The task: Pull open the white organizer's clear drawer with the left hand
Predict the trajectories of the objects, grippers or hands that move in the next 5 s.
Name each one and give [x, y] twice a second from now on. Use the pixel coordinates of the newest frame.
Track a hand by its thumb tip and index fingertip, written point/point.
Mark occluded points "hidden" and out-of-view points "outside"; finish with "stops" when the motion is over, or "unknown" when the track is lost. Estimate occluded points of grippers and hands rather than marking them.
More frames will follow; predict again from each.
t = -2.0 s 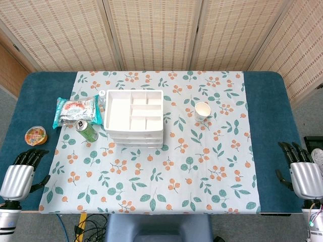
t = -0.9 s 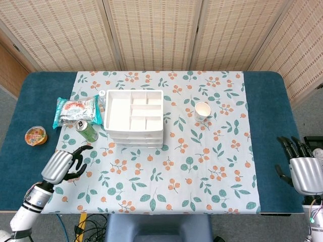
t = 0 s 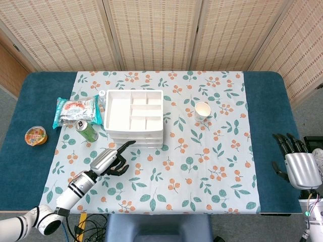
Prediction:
clear plastic drawer: [136, 126] [136, 126] [136, 126] [136, 126] [136, 128] [136, 132] [136, 135] stops
left robot hand: [128, 165]/[135, 141] [133, 163]/[139, 139] [136, 161]/[141, 137] [139, 160]/[144, 137] [140, 159]/[146, 140] [138, 163]/[145, 144] [136, 167]/[145, 148] [132, 168]/[141, 149] [120, 162]/[129, 142] [119, 160]/[128, 142] [119, 160]/[129, 144]
right robot hand: [273, 162]/[273, 135] [276, 163]/[276, 135] [279, 163]/[280, 136] [281, 164]/[282, 136] [281, 164]/[282, 136] [279, 164]/[281, 136] [279, 164]/[280, 136] [281, 164]/[282, 136] [282, 163]/[284, 135] [284, 165]/[286, 137] [285, 165]/[287, 137]

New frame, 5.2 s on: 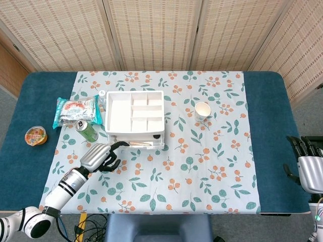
clear plastic drawer: [136, 136] [137, 141] [137, 147] [137, 152] stops
small black round cap: [157, 136] [158, 141] [158, 147] [158, 152] stops
left robot hand: [120, 160]/[129, 145] [120, 166]/[130, 152] [120, 173]/[131, 160] [120, 178]/[131, 165] [117, 179]/[129, 160] [113, 172]/[126, 153] [113, 158]/[129, 148] [123, 154]/[141, 148] [133, 155]/[150, 150] [139, 157]/[155, 151] [141, 158]/[157, 152]
right robot hand: [285, 164]/[287, 137] [285, 165]/[287, 137] [285, 165]/[287, 137] [286, 165]/[288, 138] [286, 165]/[288, 137] [287, 162]/[289, 133] [288, 155]/[290, 125] [289, 153]/[291, 123] [291, 154]/[293, 124] [293, 155]/[296, 125] [295, 155]/[297, 125]

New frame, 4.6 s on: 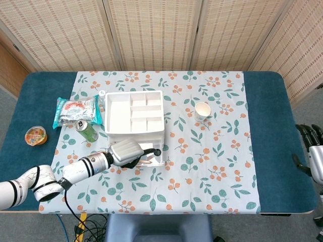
small black round cap: [157, 152] [157, 152] [157, 153] [155, 153] [150, 153] [145, 154] [141, 155] stops
left robot hand: [140, 158]/[156, 152] [141, 158]/[157, 152] [141, 158]/[157, 153] [140, 157]/[154, 153] [138, 155]/[150, 152] [136, 154]/[145, 152] [134, 154]/[141, 153] [134, 154]/[144, 151] [133, 156]/[147, 149] [133, 157]/[150, 147] [136, 157]/[151, 149]

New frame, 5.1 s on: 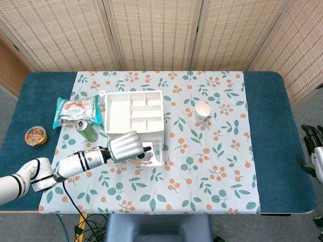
small black round cap: [141, 155] [141, 155] [141, 155] hidden hidden hidden hidden hidden hidden hidden [133, 151]
left robot hand: [136, 157]/[151, 149] [137, 157]/[151, 150] [138, 157]/[152, 150] [140, 157]/[153, 151] [141, 157]/[153, 151] [141, 157]/[153, 151] [141, 157]/[152, 152] [142, 158]/[152, 154] [142, 159]/[152, 155] [141, 158]/[151, 153] [134, 154]/[144, 146]
right robot hand: [298, 155]/[302, 126] [299, 156]/[303, 126] [301, 156]/[305, 127] [302, 156]/[307, 127] [304, 157]/[308, 128] [304, 157]/[309, 128] [305, 157]/[310, 128] [306, 157]/[312, 128] stops

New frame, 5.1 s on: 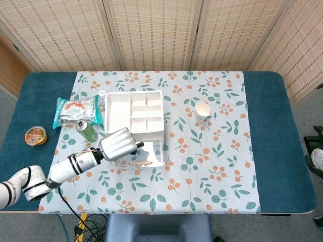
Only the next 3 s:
small black round cap: [133, 151] [106, 149] [96, 161] [95, 165] stops
left robot hand: [133, 153]/[143, 145] [105, 151]/[113, 141] [96, 162]/[102, 152] [94, 167]/[101, 156] [88, 165]/[95, 153] [63, 160]/[66, 144] [36, 160]/[36, 138]
right robot hand: [307, 156]/[314, 127] [303, 154]/[308, 125] [300, 156]/[305, 126] [297, 155]/[302, 125] [296, 155]/[300, 125] [290, 160]/[293, 130] [283, 164]/[284, 136]

